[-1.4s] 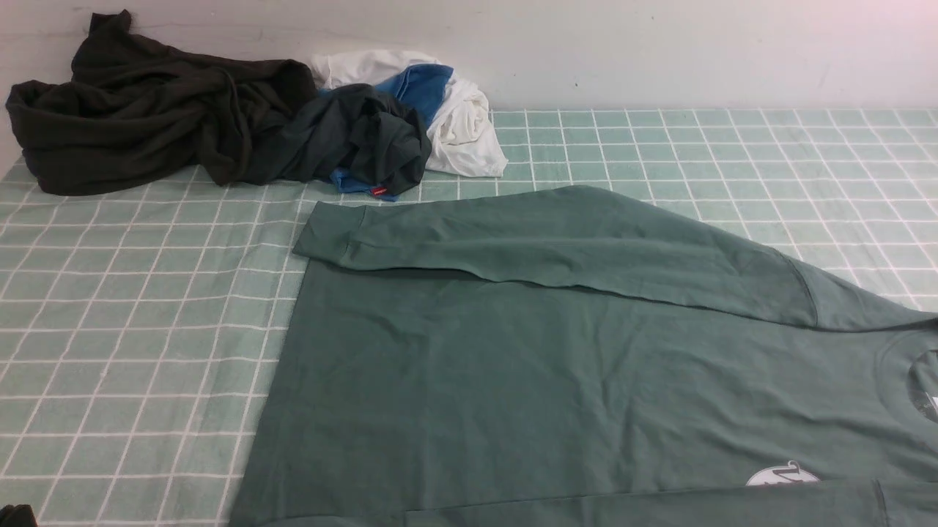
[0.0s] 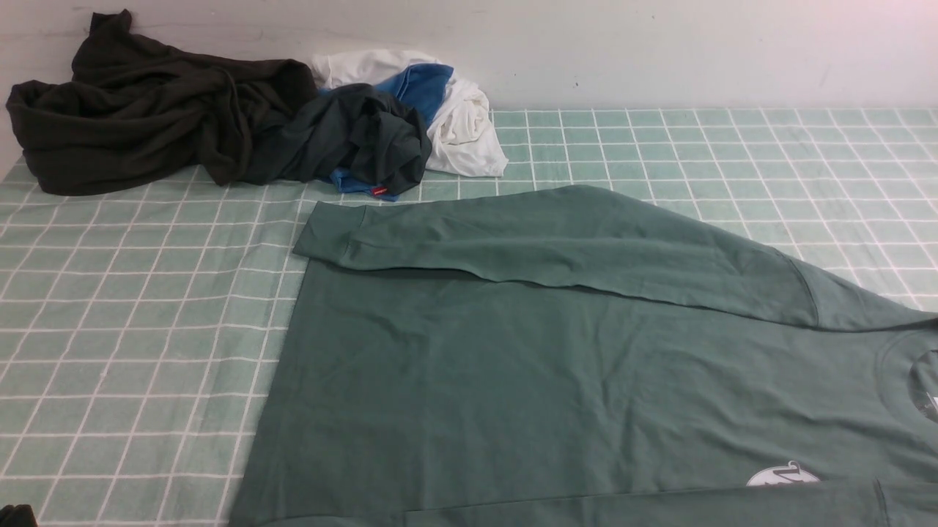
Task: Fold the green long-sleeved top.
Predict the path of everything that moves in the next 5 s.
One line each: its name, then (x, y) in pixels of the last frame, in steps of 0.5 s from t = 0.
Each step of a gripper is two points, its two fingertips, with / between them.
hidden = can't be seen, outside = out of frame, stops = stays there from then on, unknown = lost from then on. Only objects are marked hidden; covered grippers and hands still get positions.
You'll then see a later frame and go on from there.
robot's left gripper: (28, 524)/(28, 524) (28, 524)/(28, 524) (37, 524)/(37, 524) (114, 501)/(114, 501) (102, 482)/(102, 482) (89, 385)/(89, 385) (183, 493)/(183, 493) (255, 522)/outside outside (325, 362)/(327, 365) (344, 336)/(346, 339)
robot's right gripper: outside outside outside outside outside outside outside outside outside (815, 468)/(817, 468) (833, 500)/(885, 490)

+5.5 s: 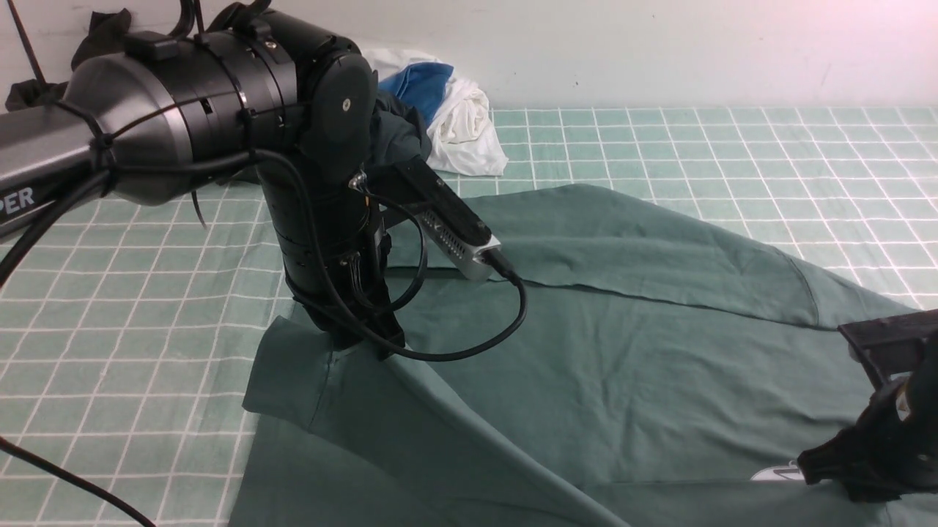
robot's left gripper: (344, 335)/(346, 338) (353, 326)/(355, 329) (355, 324)/(357, 327) (354, 324)/(356, 327) (359, 319)/(361, 322) (395, 290)/(406, 306) (307, 187)/(358, 204) (282, 238)/(327, 242) (317, 240)/(320, 240) (340, 173)/(343, 173) (471, 72)/(475, 74)
robot's right gripper: (857, 493)/(887, 488) outside (878, 492)/(919, 487) (871, 499)/(889, 498) outside outside (896, 368)/outside (873, 374)/(930, 369) (872, 372)/(929, 367) (875, 375)/(932, 371) (901, 334)/outside

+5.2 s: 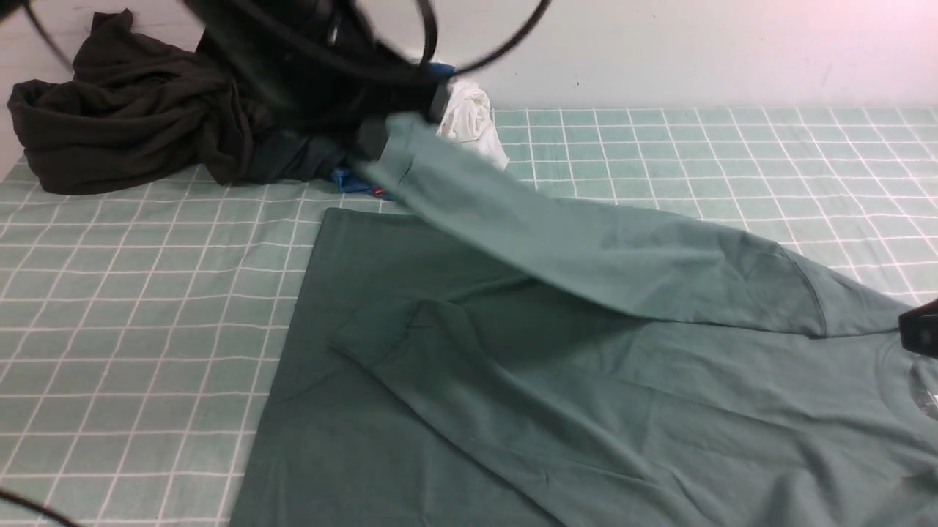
green long-sleeved top: (576, 381) (577, 386) (577, 392) (577, 394) (577, 394) (572, 396) (569, 398) (569, 398) (564, 377) (556, 341) (570, 300)
robot's left gripper: (371, 149)/(375, 150) (264, 453)/(294, 467) outside outside outside outside outside outside outside (224, 330)/(225, 332) (309, 182)/(310, 184)
robot's right gripper: (909, 330)/outside (869, 371)/(927, 354) (857, 506)/(902, 468) (852, 511)/(897, 472) (852, 512)/(896, 473) outside/(857, 480) outside outside outside (831, 330)/(831, 328) (779, 230)/(780, 228)

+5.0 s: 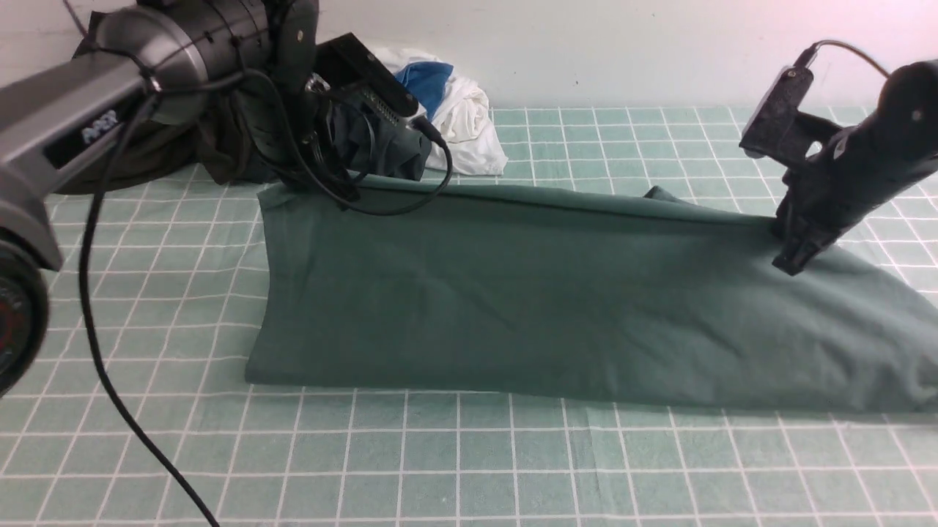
green long-sleeved top: (569, 299) (583, 310) (583, 310) (583, 310) (597, 303) (580, 300) (528, 306) (482, 310) stops
robot's left gripper: (303, 177)/(304, 179) (267, 160)/(299, 178) (331, 237)/(337, 240) (344, 308)/(344, 308) (318, 255)/(318, 255) (223, 71)/(223, 71) (20, 269)/(20, 269) outside outside outside outside
robot's right gripper: (785, 234)/(785, 233) (782, 195)/(819, 178) (919, 312)/outside (914, 369)/outside outside (721, 116)/(725, 115) (353, 229)/(360, 226) (384, 264)/(424, 239) (504, 211)/(505, 209) (799, 231)/(799, 231) (913, 349)/(913, 349)

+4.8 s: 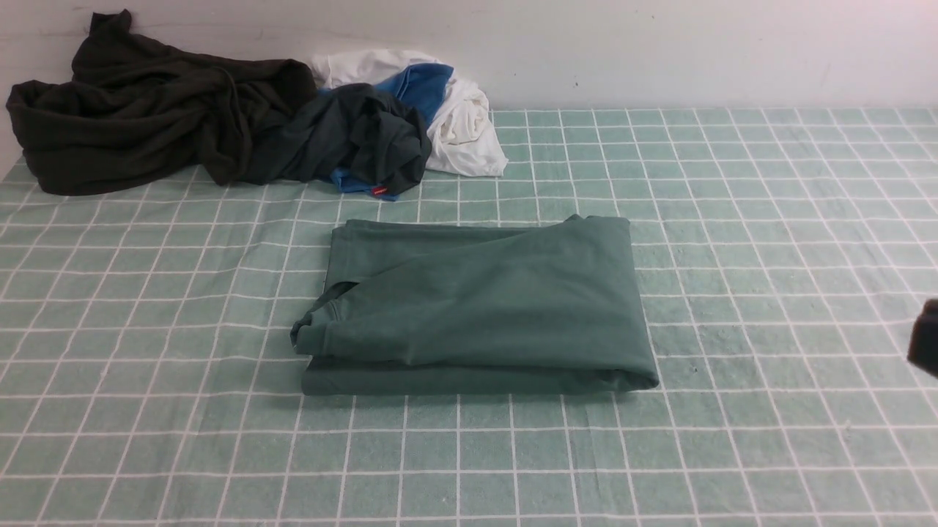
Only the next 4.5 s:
robot's left gripper: outside outside outside outside outside outside outside (9, 520)/(9, 520) stops
robot's right gripper: (921, 320)/(921, 320) (907, 345)/(907, 345) outside outside outside stops

